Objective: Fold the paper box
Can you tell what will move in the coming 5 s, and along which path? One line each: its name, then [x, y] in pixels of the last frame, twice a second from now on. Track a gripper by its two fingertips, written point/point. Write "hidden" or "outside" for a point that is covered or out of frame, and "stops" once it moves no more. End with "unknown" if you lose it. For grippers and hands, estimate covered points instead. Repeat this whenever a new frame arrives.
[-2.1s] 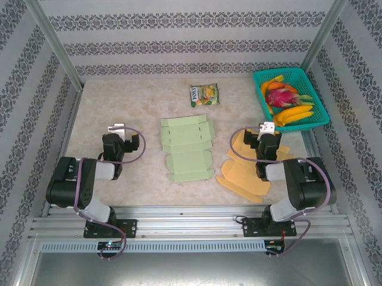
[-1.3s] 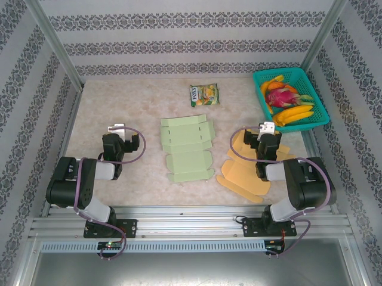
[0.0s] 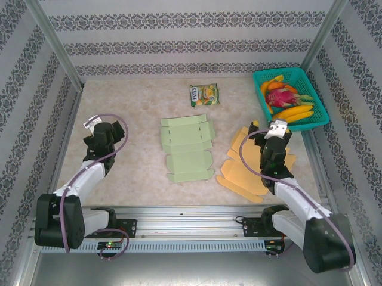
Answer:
light green paper box: [187, 148] [187, 148] [189, 148] [191, 143] [188, 133] [188, 137] [190, 139] [191, 140] [190, 140] [194, 133] [195, 133]
robot's left gripper: [93, 135]/[113, 125] [144, 131]/[164, 129] [158, 137]/[171, 137] [163, 130]/[163, 130] [162, 125]/[162, 125] [161, 125]/[161, 125] [163, 127]/[163, 127] [163, 127]/[163, 127] [162, 127]/[163, 127] [144, 117]/[151, 118] [176, 128]/[180, 128]
robot's right gripper: [258, 122]/[280, 127] [227, 131]/[250, 130] [224, 136]/[246, 135] [219, 140]/[241, 137] [202, 119]/[211, 109] [206, 120]/[208, 108] [212, 120]/[212, 112] [213, 121]/[213, 115] [211, 119]/[211, 119] [216, 110]/[216, 110] [215, 113]/[215, 113]

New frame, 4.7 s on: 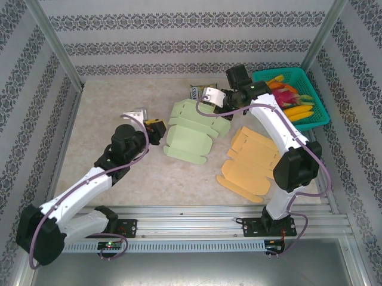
light green paper box: [196, 129] [195, 135] [194, 135] [193, 135] [192, 135] [184, 133] [184, 139] [186, 144] [188, 146] [190, 148] [191, 149]
robot's left gripper: [159, 121]/[164, 121] [177, 127]/[181, 127] [174, 124]/[178, 123] [171, 118]/[174, 117] [172, 117]/[176, 117] [176, 119]/[180, 118] [174, 119]/[178, 119] [174, 121]/[178, 120] [171, 122]/[175, 121] [163, 132]/[167, 131] [171, 141]/[174, 142]
robot's right gripper: [215, 110]/[215, 110] [215, 116]/[215, 116] [215, 120]/[215, 120] [213, 124]/[213, 124] [213, 120]/[213, 120] [207, 114]/[207, 114] [205, 124]/[205, 124] [205, 128]/[205, 128] [206, 128]/[206, 128] [209, 130]/[209, 130] [211, 131]/[211, 131]

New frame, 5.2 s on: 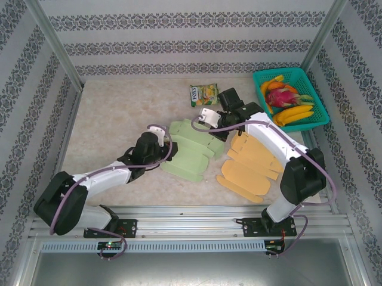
light green paper box: [191, 149] [189, 153] [189, 154] [189, 154] [189, 154] [189, 155] [191, 155] [193, 155] [193, 155] [192, 158] [193, 159]
robot's left gripper: [174, 144]/[177, 144] [171, 138]/[174, 139] [161, 135]/[164, 134] [162, 138]/[165, 138] [170, 137]/[173, 136] [179, 138]/[181, 138] [174, 134]/[177, 134] [154, 135]/[159, 136] [149, 144]/[155, 145] [152, 145]/[157, 146] [157, 148]/[162, 149]
robot's right gripper: [211, 131]/[211, 131] [210, 134]/[210, 134] [210, 136]/[210, 136] [210, 136]/[210, 136] [209, 135]/[209, 135] [208, 135]/[208, 135] [210, 135]/[210, 135] [210, 133]/[210, 133] [204, 133]/[204, 133] [200, 133]/[200, 133] [199, 133]/[199, 133]

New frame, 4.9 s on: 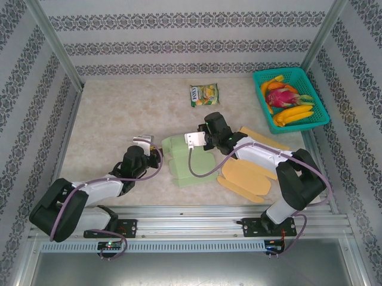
light green paper box: [192, 159] [194, 160] [195, 160] [194, 160] [194, 159] [193, 159] [191, 158] [186, 156] stops
robot's left gripper: [156, 147]/[161, 149] [163, 149]/[167, 151] [166, 149]/[171, 151] [168, 148]/[173, 150] [172, 149]/[177, 151] [172, 147]/[177, 148] [169, 143]/[175, 144] [167, 140]/[169, 140] [164, 140]/[167, 139] [161, 142]/[169, 142] [161, 143]/[172, 143]

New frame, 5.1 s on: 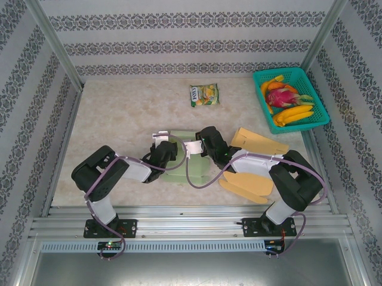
light green paper box: [186, 157] [186, 156] [186, 156] [187, 155] [186, 155] [186, 154] [184, 154] [180, 154] [176, 155] stops
robot's left gripper: [162, 143]/[172, 143] [166, 143]/[169, 143] [162, 143]/[173, 143] [162, 139]/[175, 139] [166, 139]/[176, 140] [172, 139]/[173, 139] [169, 139]/[170, 139] [159, 143]/[160, 143] [156, 141]/[156, 140] stops
robot's right gripper: [198, 135]/[198, 135] [198, 135]/[198, 135] [199, 135]/[199, 135] [201, 136]/[201, 136] [201, 136]/[201, 136] [200, 136]/[200, 136] [199, 138]/[200, 130] [204, 126]/[214, 119] [188, 125]/[198, 123] [180, 126]/[191, 125] [178, 129]/[189, 128]

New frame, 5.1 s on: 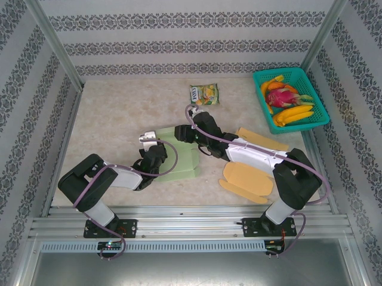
robot's right gripper: [177, 130]/[187, 129] [174, 128]/[182, 129] [179, 131]/[187, 132] [187, 135]/[197, 134] [189, 143]/[199, 141] [189, 144]/[200, 141] [194, 141]/[205, 139] [193, 143]/[204, 141] [186, 146]/[196, 143] [181, 149]/[191, 146] [179, 148]/[189, 145]

